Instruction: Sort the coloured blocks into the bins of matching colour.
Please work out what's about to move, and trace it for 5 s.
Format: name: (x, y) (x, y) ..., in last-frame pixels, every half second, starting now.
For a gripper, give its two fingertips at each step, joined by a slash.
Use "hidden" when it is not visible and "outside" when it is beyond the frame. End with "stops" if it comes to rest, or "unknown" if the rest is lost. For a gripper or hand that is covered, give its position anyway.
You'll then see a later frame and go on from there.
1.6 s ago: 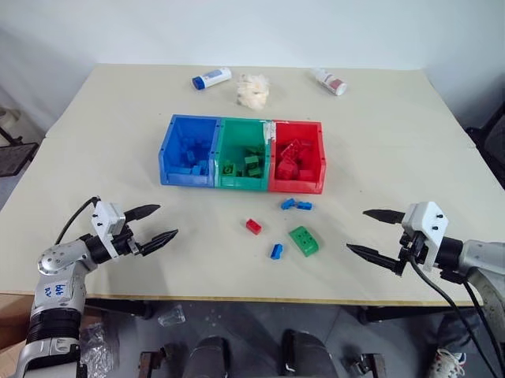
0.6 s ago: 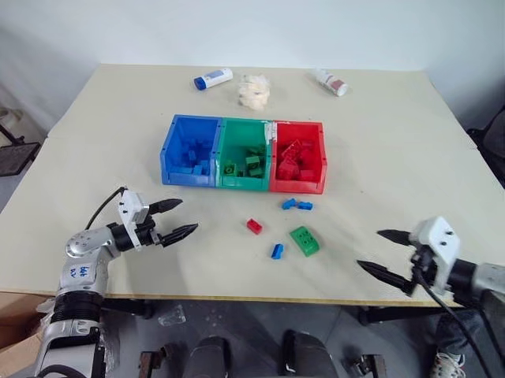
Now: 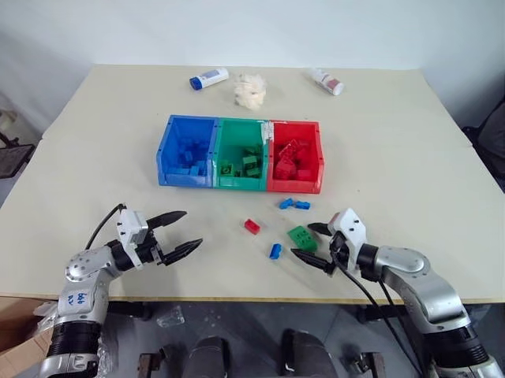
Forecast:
large green block: (302, 239) (276, 208) (251, 176) (239, 157) (240, 157) (241, 157) (244, 157) (242, 157) (238, 156) (232, 156) hidden
small blue block: (275, 251) (274, 251) (272, 251) (272, 251) (273, 250) (275, 250) (276, 250) (275, 247) (250, 206) (218, 166) hidden
left gripper: (187, 213)/(203, 239) (192, 216)/(204, 246) (197, 219)/(206, 253) (201, 220)/(207, 256) (202, 217)/(207, 253) (204, 220)/(208, 256) (200, 232)/(204, 270) (200, 232)/(205, 269) (197, 229)/(204, 266) (193, 229)/(202, 265) (192, 227)/(202, 263)
right gripper: (307, 226)/(290, 249) (286, 192)/(268, 216) (266, 159)/(246, 183) (275, 163)/(253, 188) (346, 216)/(328, 245) (313, 224)/(301, 257) (274, 232)/(267, 265) (270, 239)/(267, 254) (246, 198)/(240, 212) (215, 158)/(208, 172) (191, 121)/(165, 154)

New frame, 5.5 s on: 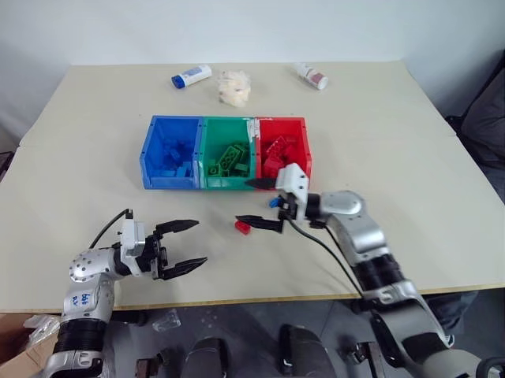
large green block: (230, 158) (236, 157) (241, 157) (240, 157) (237, 157) hidden hidden hidden (234, 157) stops
small blue block: (175, 155) (182, 154) (187, 152) (186, 152) (183, 153) (180, 154) (178, 155) (175, 155) (179, 154) stops
small blue block: hidden (297, 203) (301, 204) (301, 203) (298, 206) (261, 193) (203, 168) (168, 160) (172, 158) stops
left gripper: (200, 222)/(208, 258) (201, 220)/(206, 257) (204, 222)/(208, 259) (203, 227)/(208, 265) (201, 228)/(206, 266) (193, 224)/(200, 261) (180, 218)/(192, 252) (176, 211)/(190, 246) (189, 206)/(199, 242) (198, 204)/(205, 240) (194, 212)/(202, 249)
right gripper: (245, 182)/(235, 217) (327, 205)/(312, 235) (349, 206)/(330, 231) (313, 196)/(298, 214) (301, 202)/(293, 212) (266, 180)/(259, 190) (210, 137)/(200, 153) (203, 128)/(186, 157) (284, 187)/(272, 219) (319, 207)/(304, 234) (295, 198)/(279, 221)

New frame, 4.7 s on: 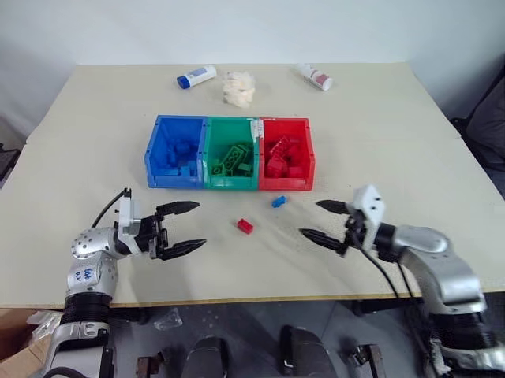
large green block: (234, 158) (234, 158) (234, 158) (231, 158) (229, 158) (230, 158) (234, 157) (237, 157) (241, 157) (246, 156) (249, 156)
small blue block: (179, 154) (179, 154) (179, 154) (177, 155) (174, 155) (176, 155) (179, 154) (183, 153) (187, 152) (193, 151) (194, 150)
small blue block: (173, 158) (173, 158) (173, 158) (170, 159) (167, 159) (169, 159) (173, 158) (176, 157) (181, 156) (187, 155) (188, 155)
small blue block: (279, 202) (278, 201) (281, 207) (246, 185) (197, 159) (182, 153) (185, 152) (189, 152) (193, 151) (199, 150) (202, 150)
small red block: (245, 226) (245, 226) (245, 226) (244, 226) (242, 227) (243, 227) (246, 226) (248, 226) (251, 225) (268, 203) (284, 176)
left gripper: (200, 204)/(207, 240) (190, 218)/(200, 255) (188, 216)/(198, 253) (186, 217)/(197, 253) (185, 218)/(197, 254) (190, 217)/(200, 253) (181, 221)/(190, 257) (185, 225)/(197, 260) (241, 215)/(252, 247) (264, 194)/(271, 217) (284, 156)/(295, 179)
right gripper: (316, 203)/(299, 229) (281, 195)/(265, 216) (280, 200)/(272, 216) (245, 177)/(238, 194) (213, 147)/(199, 173) (250, 170)/(238, 202) (302, 202)/(295, 235) (316, 199)/(308, 232) (314, 197)/(305, 229) (331, 189)/(315, 217) (342, 182)/(321, 208)

